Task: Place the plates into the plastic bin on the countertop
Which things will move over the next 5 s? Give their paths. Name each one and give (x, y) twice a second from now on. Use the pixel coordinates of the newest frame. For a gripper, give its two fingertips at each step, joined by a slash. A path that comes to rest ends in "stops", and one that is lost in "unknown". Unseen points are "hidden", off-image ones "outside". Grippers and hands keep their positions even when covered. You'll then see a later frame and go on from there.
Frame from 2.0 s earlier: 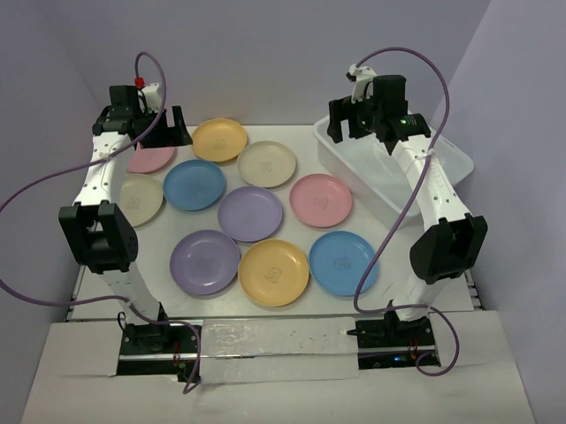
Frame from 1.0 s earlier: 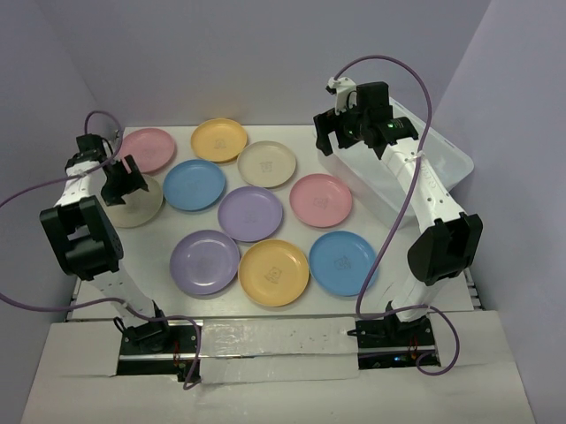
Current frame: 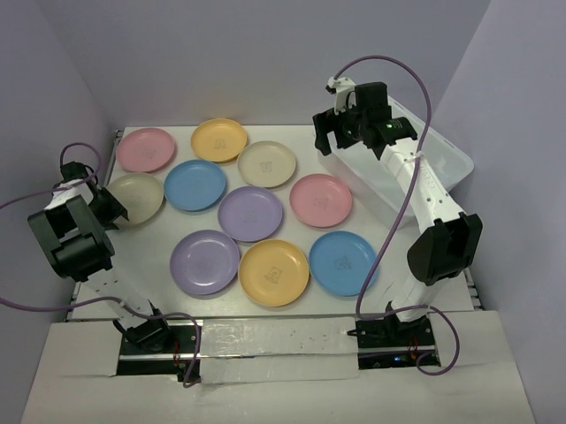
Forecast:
cream plate: (134, 199) (145, 208) (140, 187) (197, 172) (232, 165) (265, 150) (371, 125) (382, 144) (381, 167) stops
pink plate: (146, 150) (146, 148) (146, 148) (146, 148) (146, 148) (146, 148) (146, 148) (146, 148) (146, 148) (146, 148) (160, 157)
blue plate: (195, 185) (208, 187) stops
robot's left gripper: (118, 228)/(128, 219) (120, 227)/(120, 227) (108, 203)/(108, 203) (169, 171)/(169, 171) (204, 160)/(204, 160) (189, 158)/(214, 158) (167, 145)/(195, 139) (158, 154)/(185, 146) (136, 171)/(159, 160) (122, 178)/(141, 165) (133, 171)/(133, 171)
robot's right gripper: (316, 145)/(341, 132) (303, 143)/(328, 131) (287, 140)/(311, 128) (251, 148)/(272, 136) (252, 153)/(264, 147) (279, 144)/(280, 143) (422, 121)/(423, 122) (403, 153)/(407, 157) (388, 136)/(408, 152) (359, 120)/(385, 130) (350, 114)/(376, 122)

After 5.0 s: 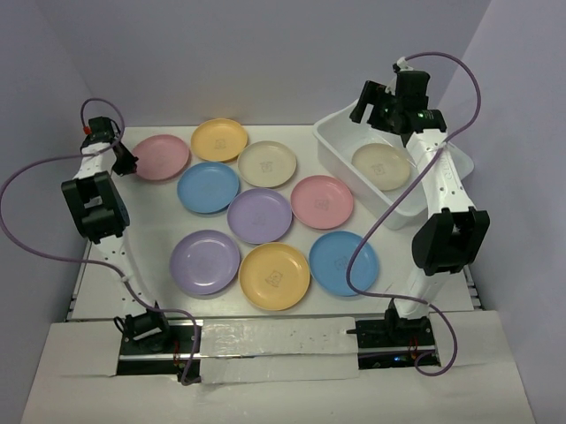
pink plate: (160, 157) (199, 148) (242, 165) (250, 170) (252, 172) (255, 171) (283, 159) (379, 128) (386, 154) (382, 164) (381, 165)
robot's left gripper: (134, 171)/(134, 171) (109, 131)/(109, 131) (214, 149)/(214, 149) (224, 147)/(224, 147) (227, 153)/(227, 153) (228, 154)/(228, 154) (214, 139)/(236, 147) (182, 109)/(209, 105) (174, 128)/(198, 120) (185, 144)/(204, 137) (190, 141)/(198, 138)
robot's right gripper: (351, 115)/(378, 123) (317, 108)/(341, 113) (265, 126)/(288, 121) (273, 134)/(290, 128) (275, 136)/(291, 132) (272, 148)/(280, 144) (295, 141)/(295, 141) (416, 128)/(416, 128) (410, 149)/(418, 151) (387, 132)/(414, 136) (353, 110)/(382, 109)

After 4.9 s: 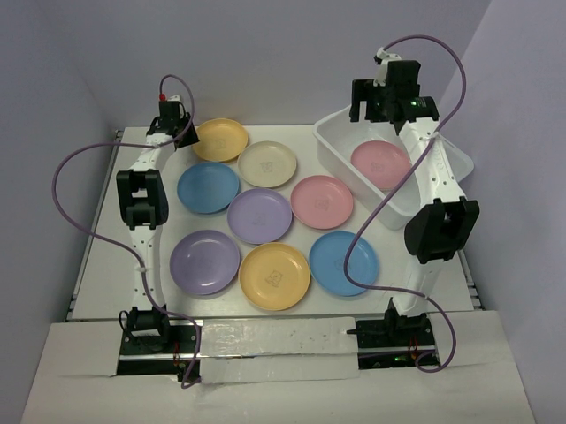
yellow plate: (219, 140) (221, 140) (202, 124) (225, 129) (261, 144) (265, 147) (295, 138) (369, 133) (388, 155) (383, 163) (380, 163)
cream plate: (266, 164) (270, 165) (271, 165) (271, 165) (271, 165) (271, 165) (271, 165) (271, 165) (271, 165) (270, 165) (257, 148)
robot's left gripper: (191, 142)/(198, 139) (194, 146)/(197, 145) (181, 141)/(181, 141) (197, 115)/(197, 115) (233, 128)/(233, 128) (237, 129)/(237, 129) (227, 126)/(246, 129) (172, 144)/(194, 137) (222, 155)/(240, 153) (241, 165)/(250, 164) (237, 150)/(237, 150)
robot's right gripper: (352, 113)/(381, 112) (353, 103)/(383, 102) (342, 106)/(371, 105) (303, 112)/(329, 109) (290, 122)/(311, 118) (291, 131)/(296, 130) (296, 137)/(296, 137) (414, 125)/(415, 125) (411, 141)/(433, 146) (384, 127)/(412, 130) (358, 108)/(387, 107)

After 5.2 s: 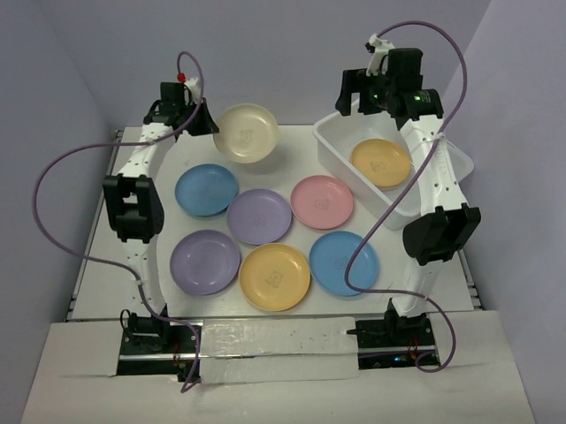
cream plate: (246, 133) (262, 138) (264, 144) (304, 131) (366, 111) (391, 136) (380, 161) stops
blue plate: (206, 190) (206, 190) (206, 190) (206, 190) (206, 190) (206, 190) (205, 186) (210, 173) (245, 152) (269, 146) (356, 122)
robot's left gripper: (219, 130)/(219, 130) (235, 127)/(235, 127) (237, 134)/(237, 134) (238, 130)/(241, 131) (177, 140)/(198, 132) (162, 178)/(180, 171) (182, 195)/(186, 194) (172, 167)/(172, 167) (217, 148)/(217, 148) (223, 145)/(223, 145) (189, 146)/(213, 144)
robot's right gripper: (336, 106)/(364, 101) (288, 127)/(311, 121) (294, 129)/(300, 127) (297, 129)/(297, 129) (380, 108)/(380, 108) (411, 132)/(431, 136) (375, 127)/(402, 128) (286, 130)/(310, 121) (263, 134)/(287, 124) (276, 132)/(278, 131) (364, 114)/(364, 114)

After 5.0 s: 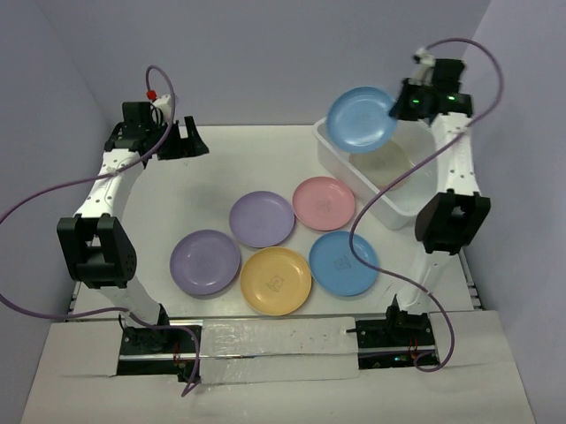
blue plate: (362, 120) (389, 146) (381, 156) (381, 159) (381, 159) (381, 159) (381, 159) (381, 159) (381, 159) (381, 159) hidden
purple plate: (205, 262) (205, 262) (205, 262) (206, 261) (208, 238) (222, 182) (265, 168) (311, 158) (404, 140) (386, 155) (382, 158)
robot's left gripper: (185, 153)/(209, 150) (178, 177)/(202, 175) (179, 212)/(199, 217) (189, 235)/(197, 240) (173, 218)/(173, 218) (222, 171)/(222, 171) (238, 153)/(238, 153) (223, 149)/(244, 156) (203, 145)/(226, 150) (200, 146)/(224, 151) (204, 152)/(225, 158)
robot's right gripper: (391, 114)/(391, 114) (416, 142)/(416, 143) (394, 141)/(420, 146) (362, 110)/(390, 108) (322, 118)/(349, 112) (266, 140)/(288, 128) (274, 151)/(279, 147) (330, 131)/(332, 130) (427, 133)/(429, 134) (397, 135)/(420, 143) (290, 143)/(305, 130)

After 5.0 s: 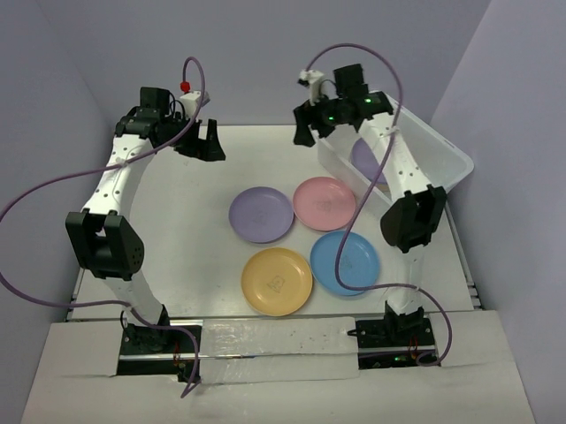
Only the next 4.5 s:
purple plate: (261, 215) (261, 215) (260, 215) (261, 206) (294, 152) (378, 134) (381, 155) stops
robot's left gripper: (204, 151)/(225, 157) (201, 160)/(222, 165) (198, 164)/(220, 169) (195, 163)/(218, 168) (170, 143)/(193, 138) (179, 146)/(202, 140) (177, 148)/(201, 144) (169, 152)/(195, 147) (162, 170)/(189, 162) (158, 172)/(185, 165)
robot's right gripper: (296, 142)/(312, 128) (272, 189)/(281, 179) (271, 200)/(278, 193) (271, 195)/(271, 195) (318, 128)/(318, 128) (411, 134)/(411, 134) (392, 134)/(415, 138) (289, 171)/(306, 159) (285, 217)/(300, 204) (297, 220)/(300, 217)

